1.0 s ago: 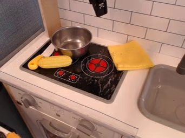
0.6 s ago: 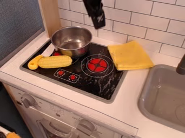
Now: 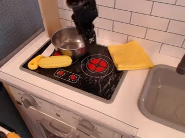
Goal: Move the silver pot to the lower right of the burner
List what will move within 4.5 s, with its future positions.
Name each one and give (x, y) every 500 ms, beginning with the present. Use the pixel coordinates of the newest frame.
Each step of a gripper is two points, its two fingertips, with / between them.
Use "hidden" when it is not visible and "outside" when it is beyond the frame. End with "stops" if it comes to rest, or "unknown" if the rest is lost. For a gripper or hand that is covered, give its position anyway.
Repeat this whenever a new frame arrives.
silver pot: (72, 42) (72, 42) (72, 42) (70, 42) (67, 42) (66, 42) (73, 37) (81, 39) (92, 68) (98, 81)
black robot gripper: (92, 45)/(83, 34) (84, 50)/(74, 37) (82, 58)/(72, 46) (81, 62)/(72, 53) (79, 62)/(73, 56) (80, 61)/(75, 56) (89, 57)/(83, 53) (99, 61)/(92, 57) (114, 98)/(104, 90) (122, 115)/(111, 107)

